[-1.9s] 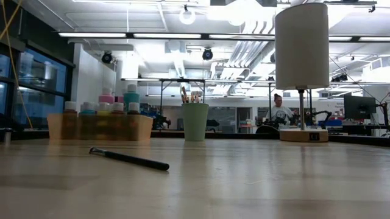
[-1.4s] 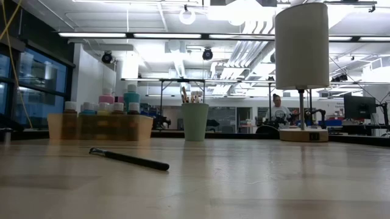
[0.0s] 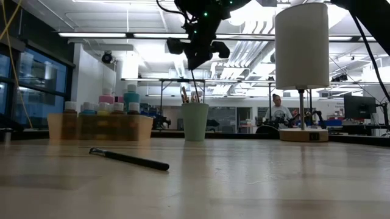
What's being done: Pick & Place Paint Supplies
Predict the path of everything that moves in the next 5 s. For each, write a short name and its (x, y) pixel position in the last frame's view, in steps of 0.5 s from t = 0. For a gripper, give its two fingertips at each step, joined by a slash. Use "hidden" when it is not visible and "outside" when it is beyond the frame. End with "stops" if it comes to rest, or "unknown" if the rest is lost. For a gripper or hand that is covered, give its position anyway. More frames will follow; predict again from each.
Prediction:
black paintbrush: (129, 159) (129, 159) (129, 159) (129, 159) (129, 159) (129, 159) (129, 159) (129, 159) (129, 159) (131, 159) (108, 156)
thin black paintbrush: (196, 89) (197, 107) (197, 117) stops
robot's left gripper: outside outside (132, 37)/(124, 29) (123, 93)/(105, 85) (107, 131)/(79, 125) (108, 151)/(80, 149) (99, 161)/(67, 162) (87, 173)/(57, 176) (80, 174)/(63, 176) (68, 176)/(67, 176) (74, 150)/(74, 150)
robot's right gripper: (190, 69)/(191, 69) (188, 65)/(192, 66) (209, 18)/(212, 20) outside outside outside outside outside outside stops

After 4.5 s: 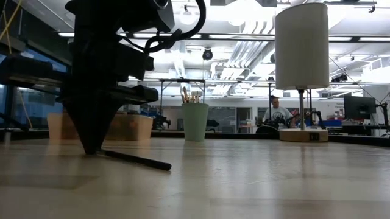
black paintbrush: (131, 159) (108, 156) (145, 106) (171, 83) (181, 85) (185, 96) (191, 114) stops
robot's left gripper: (68, 176)/(67, 176) (74, 150)/(74, 150) (106, 95)/(106, 95) (155, 64)/(155, 64) (166, 66)/(166, 66) (173, 76)/(173, 76) (180, 77)/(176, 79) (184, 54)/(182, 57) outside outside (86, 11)/(79, 1)
robot's right gripper: outside outside outside outside outside outside outside outside outside outside outside/(294, 1)

